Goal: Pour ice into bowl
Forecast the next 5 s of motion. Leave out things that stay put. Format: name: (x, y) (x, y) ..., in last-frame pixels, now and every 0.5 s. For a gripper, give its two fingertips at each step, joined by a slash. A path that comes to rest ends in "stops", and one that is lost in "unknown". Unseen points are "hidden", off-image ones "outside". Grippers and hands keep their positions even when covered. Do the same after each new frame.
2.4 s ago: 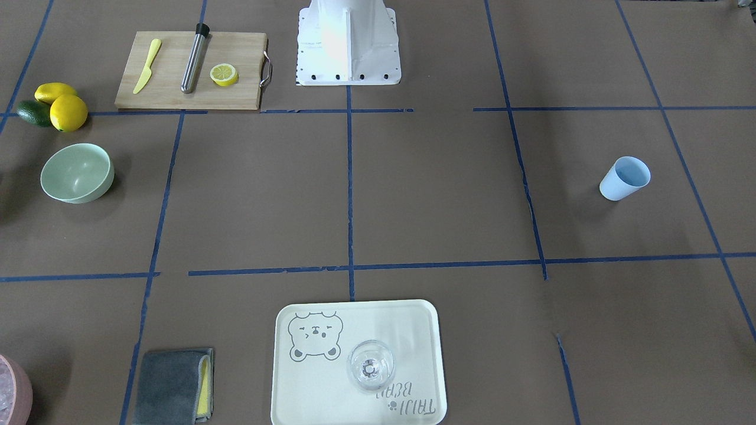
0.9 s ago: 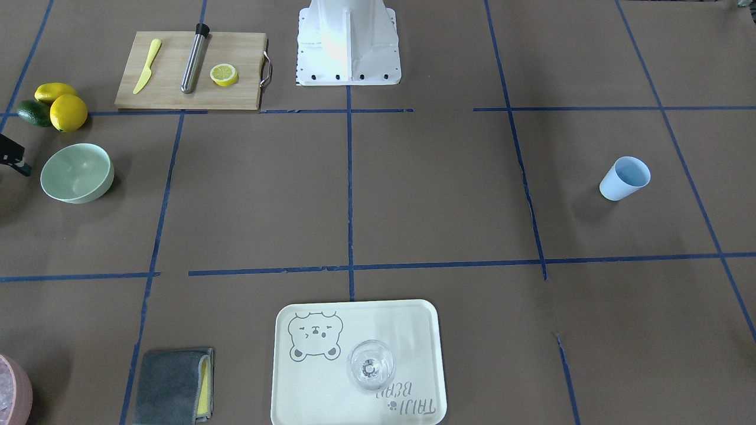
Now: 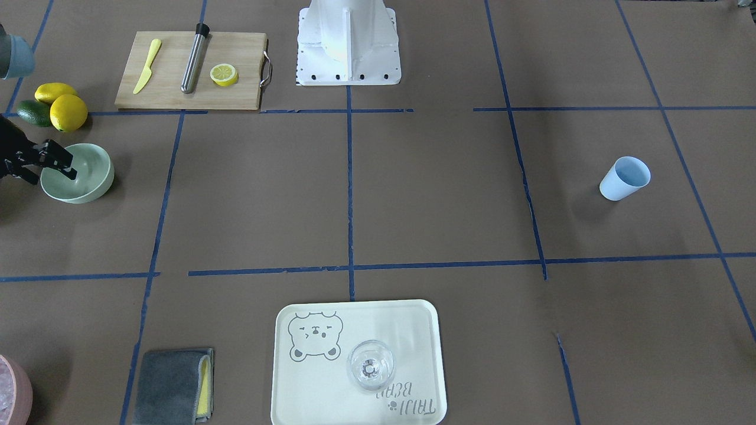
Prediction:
green bowl: (77, 174) (80, 172) (113, 172) (178, 171) (308, 159) (387, 159) (405, 174) stops
robot's left gripper: outside outside outside outside outside outside outside outside outside outside/(744, 118) (725, 142)/(689, 126)
robot's right gripper: (74, 176)/(37, 181) (66, 180)/(53, 182) (78, 175)/(76, 176) (164, 179)/(162, 179) (300, 163)/(298, 163) (375, 161)/(373, 160) (379, 172)/(377, 172) (378, 172)/(374, 172) (388, 161)/(365, 158) (329, 154)/(294, 149) (299, 163)/(266, 158)

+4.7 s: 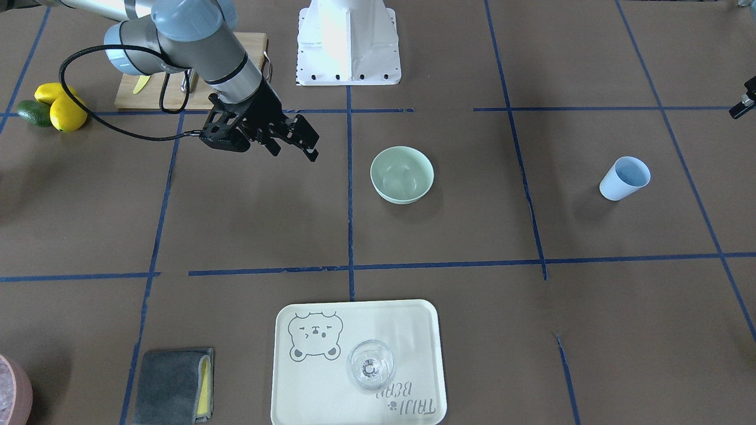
robot's left gripper: outside/(733, 116) (696, 150)/(660, 136) (636, 145)/(600, 142) (636, 138)/(601, 140) (646, 145)/(611, 148) (642, 158)/(607, 161) (635, 168)/(599, 172) (640, 172)/(602, 177) (647, 179)/(610, 186) (649, 184)/(613, 192) (649, 188)/(614, 196)
robot's right gripper: (315, 158)/(280, 153) (296, 164)/(263, 161) (293, 169)/(260, 166) (294, 168)/(261, 165) (294, 166)/(261, 163) (295, 162)/(262, 159) stops

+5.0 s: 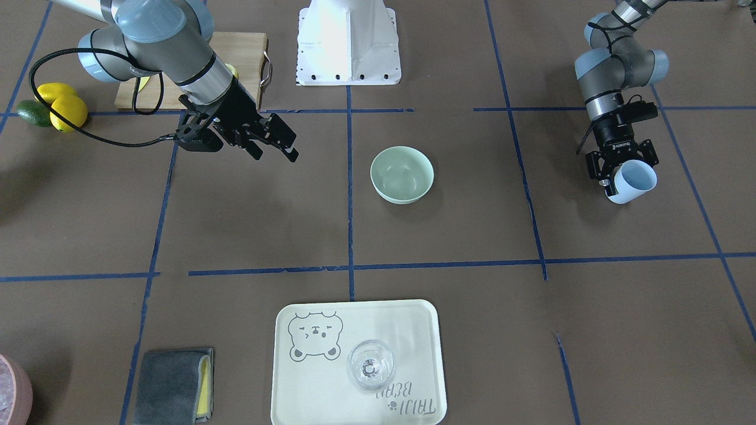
light blue cup: (632, 182) (604, 175) (575, 168) (540, 162) (472, 153) (460, 152) (448, 151) (433, 152) (426, 153) (433, 156) (438, 154)
robot's left gripper: (649, 187)/(613, 195) (649, 192)/(620, 199) (618, 193)/(587, 196) (551, 177)/(516, 177) (490, 169)/(460, 171) (470, 167)/(450, 173) (456, 161)/(447, 168) (429, 161)/(429, 168) (425, 163)/(433, 168) (430, 164)/(443, 168) (432, 165)/(448, 167)
robot's right gripper: (295, 159)/(262, 157) (296, 156)/(263, 154) (295, 154)/(262, 153) (274, 155)/(241, 153) (240, 165)/(209, 159) (222, 172)/(192, 164) (216, 176)/(186, 167) (209, 179)/(180, 170) stops

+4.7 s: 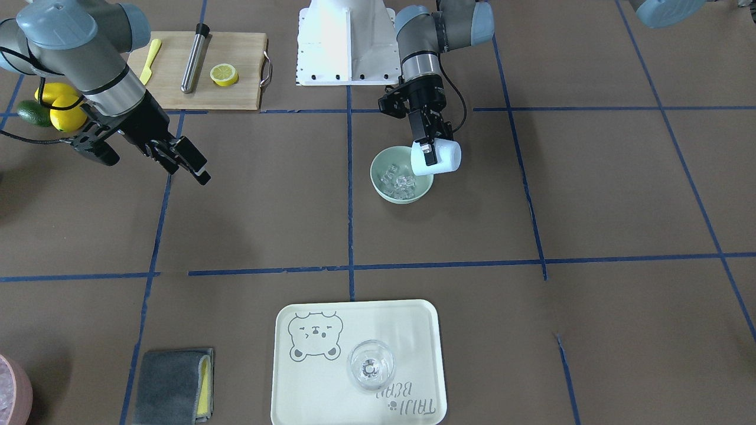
light blue cup: (436, 157) (439, 153) (441, 149) (466, 150) (499, 152) (532, 155) (565, 156) (587, 159) (596, 163) (606, 167) (612, 170)
robot's left gripper: (433, 165)/(447, 168) (432, 163)/(447, 165) (440, 156)/(446, 160) (472, 158)/(453, 163) (508, 158)/(478, 165) (551, 163)/(520, 173) (582, 166)/(552, 178) (603, 169)/(576, 180) (615, 175)/(591, 186) (621, 175)/(597, 186) (625, 177)/(602, 188)
robot's right gripper: (206, 182)/(177, 172) (207, 183)/(177, 173) (209, 182)/(180, 173) (211, 181)/(181, 173) (212, 181)/(181, 175) (218, 180)/(186, 176) (223, 179)/(191, 176) (224, 179)/(191, 176) (226, 178)/(194, 175) stops

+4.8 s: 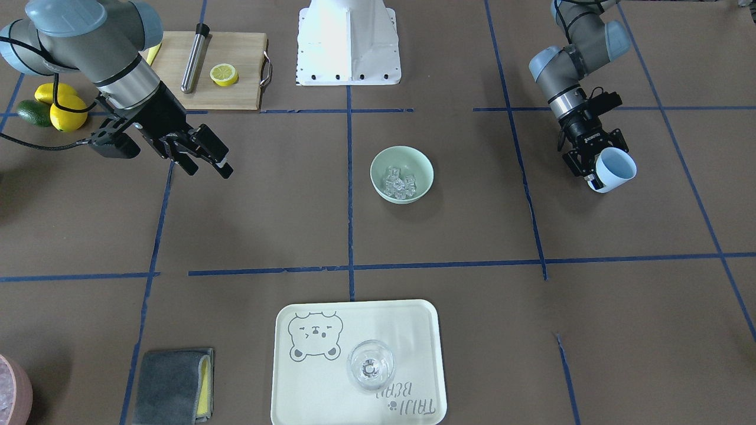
robot's left gripper: (625, 177)/(602, 188) (625, 176)/(601, 188) (634, 168)/(602, 184) (644, 162)/(611, 179) (658, 159)/(622, 176) (654, 163)/(611, 174) (656, 167)/(610, 178) (660, 173)/(610, 182) (673, 180)/(621, 185) (704, 178)/(652, 175) outside/(709, 157)
robot's right gripper: (229, 176)/(197, 173) (230, 175)/(198, 172) (230, 174)/(198, 172) (233, 174)/(200, 171) (234, 173)/(202, 171) (235, 172)/(203, 170) (237, 171)/(205, 169) (239, 171)/(206, 169) (239, 169)/(207, 168) (252, 166)/(219, 165) (313, 149)/(276, 149)

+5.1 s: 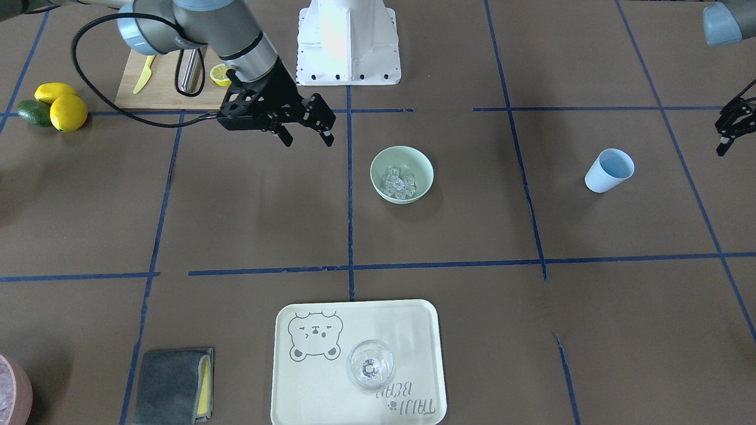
green bowl: (402, 175) (402, 175) (402, 175) (402, 175) (403, 175) (357, 177) (255, 183) (154, 188) (92, 186) (81, 183) (97, 182)
ice cubes: (399, 183) (399, 183) (399, 183) (399, 183) (400, 183) (357, 185) (261, 188) (166, 192) (106, 190) (95, 187) (109, 187)
robot's left gripper: outside/(722, 154) outside outside stops
robot's right gripper: (330, 144)/(292, 145) (389, 152)/(349, 152) (395, 162)/(355, 162) (391, 167)/(351, 168) (383, 173)/(357, 173) (382, 174)/(380, 174) (303, 174)/(301, 175) (145, 193)/(143, 193) (59, 190)/(57, 190) (61, 188)/(59, 188) (79, 186)/(76, 187)

